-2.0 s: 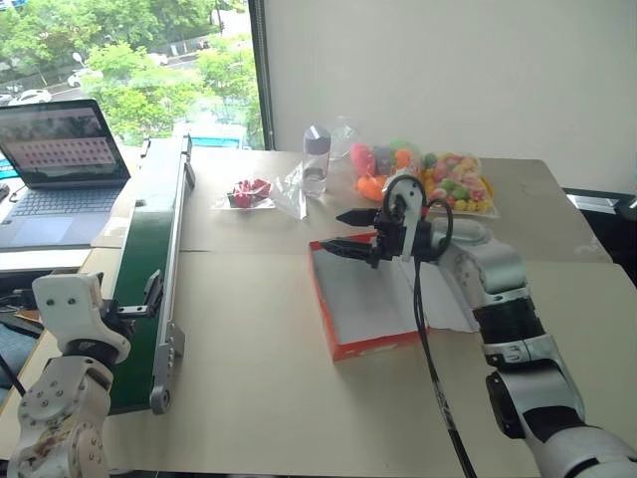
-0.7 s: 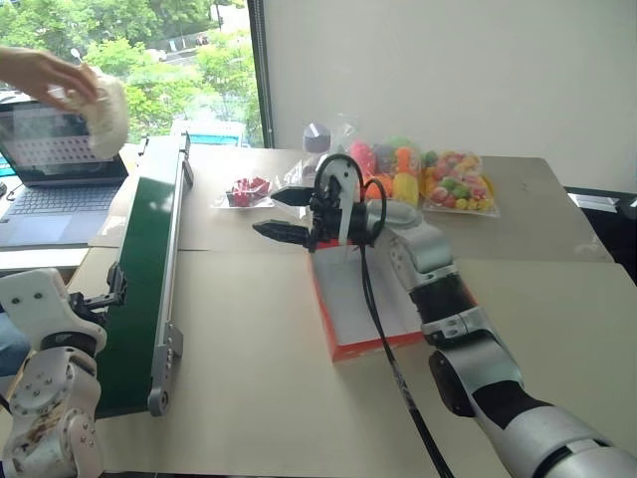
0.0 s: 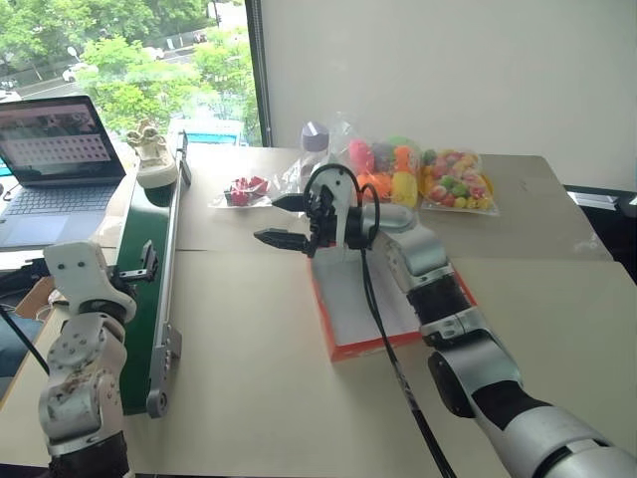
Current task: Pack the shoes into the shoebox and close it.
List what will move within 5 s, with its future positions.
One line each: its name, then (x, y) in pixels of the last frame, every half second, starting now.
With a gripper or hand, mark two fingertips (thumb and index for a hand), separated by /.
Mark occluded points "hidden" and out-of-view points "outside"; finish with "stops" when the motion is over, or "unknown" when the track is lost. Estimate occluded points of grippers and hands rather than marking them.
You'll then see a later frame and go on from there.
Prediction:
cream shoe with bow: (152, 156) (149, 186) (140, 221) (137, 248) (134, 269) (168, 235) (251, 139) (284, 138) (293, 138) (300, 140) (302, 147)
left gripper: (150, 241)/(97, 246) (133, 210)/(81, 215) (133, 217)/(90, 222) (147, 231)/(106, 235) (147, 237)/(114, 240) (181, 190)/(150, 194) (268, 82)/(237, 86) (307, 83)/(276, 85) (317, 84)/(285, 86) (325, 84)/(290, 87) (328, 86)/(282, 90)
right gripper: (253, 234)/(271, 202) (261, 230)/(279, 199) (269, 226)/(288, 195) (273, 226)/(292, 195) (277, 225)/(297, 194) (291, 182)/(307, 167) (320, 75)/(329, 98) (326, 77)/(337, 112) (326, 79)/(335, 116) (326, 89)/(333, 118) (329, 102)/(334, 118)

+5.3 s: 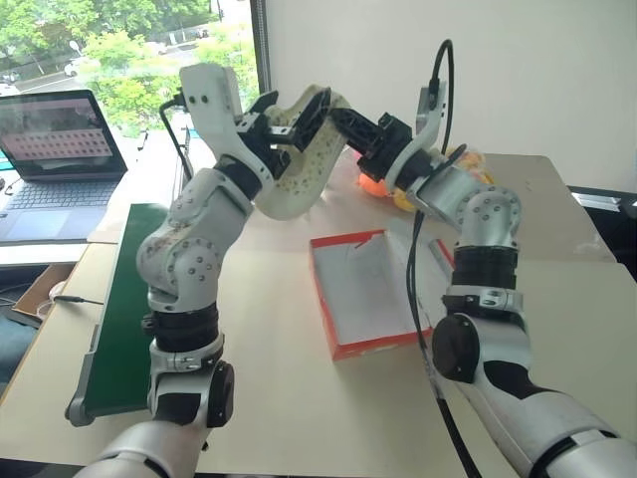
cream shoe with bow: (303, 151) (336, 192) (373, 244) (404, 286) (387, 294) (380, 295) stops
cream shoe with bow: hidden hidden hidden hidden (89, 116) (139, 131) (152, 163) (155, 197) (148, 231) (148, 234) (272, 162)
red shoebox with hinged lid: (383, 292) (387, 292) (393, 292) (398, 294) (394, 296) stops
left gripper: (329, 88)/(278, 92) (318, 135)/(272, 129) (313, 196)/(271, 179) (310, 246)/(270, 220) (307, 244)/(267, 219) (275, 248)/(232, 228) (202, 259)/(153, 252) (167, 265)/(115, 265) (181, 262)/(131, 260) (184, 252)/(143, 249) (291, 192)/(253, 189)
right gripper: (330, 111)/(334, 118) (352, 152)/(356, 157) (372, 206)/(376, 207) (387, 251)/(391, 247) (359, 261)/(371, 246) (338, 254)/(356, 232) (304, 240)/(321, 214) (283, 241)/(299, 212) (286, 251)/(302, 218) (287, 239)/(305, 208) (301, 131)/(311, 141)
human hand: outside outside outside outside (57, 105)/(87, 100) (108, 110)/(133, 106) outside outside outside outside outside

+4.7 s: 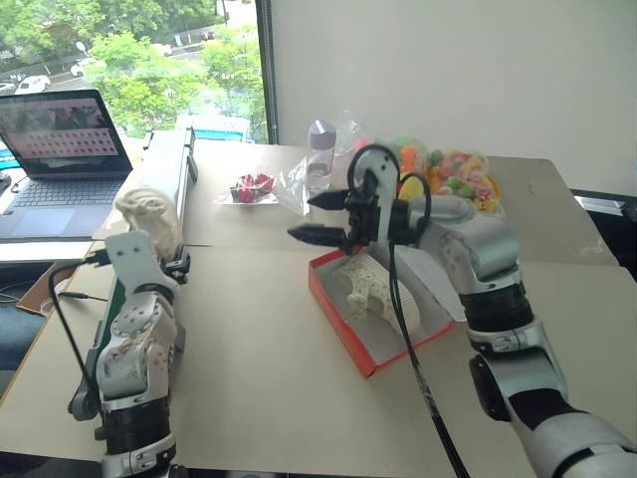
cream shoe with bow: (150, 227) (285, 160) (313, 159) (327, 163) (332, 163) (368, 162) (374, 273) (369, 289) (368, 302) (364, 301) (367, 308)
left gripper: (184, 246)/(148, 244) (304, 191)/(267, 187) (331, 192)/(293, 185) (342, 196)/(301, 189) (346, 201)/(304, 192) (309, 227)/(270, 204) (305, 243)/(268, 219) (290, 266)/(253, 244) (290, 298)/(261, 262) (298, 303)/(271, 262) (310, 308)/(287, 262)
right gripper: (287, 231)/(307, 201) (310, 126)/(320, 140) (327, 131)/(334, 145) (332, 150)/(336, 157) (333, 148)/(337, 156) (363, 148)/(368, 155) (358, 257)/(364, 252) (351, 274)/(358, 269) (351, 292)/(358, 286) (349, 289)/(356, 283) (352, 299)/(357, 284)

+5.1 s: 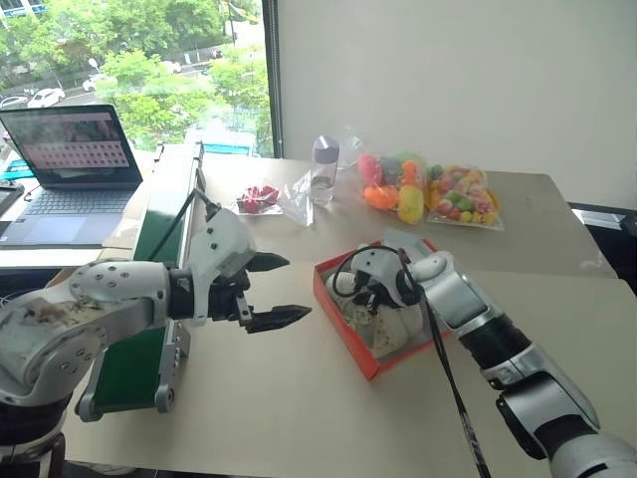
red shoebox with hinged lid: (397, 301) (402, 301) (402, 301) (404, 301) (403, 300) (404, 293) (406, 280) (398, 286) (391, 300) (387, 303) (387, 304)
left gripper: (313, 309)/(291, 262) (317, 306)/(298, 259) (320, 304)/(304, 257) (333, 307)/(324, 257) (331, 306)/(328, 256) (317, 308)/(314, 259) (300, 310)/(297, 261) (290, 312)/(285, 263) (283, 314)/(276, 266) (279, 320)/(269, 273) (281, 318)/(268, 272)
right gripper: (352, 301)/(357, 285) (355, 298)/(363, 262) (369, 257)/(389, 240) (454, 275)/(468, 268) (476, 338)/(488, 335) (474, 318)/(482, 317) (497, 266)/(503, 267) (453, 252)/(460, 251) (382, 272)/(394, 268) (356, 306)/(366, 299) (356, 307)/(366, 300)

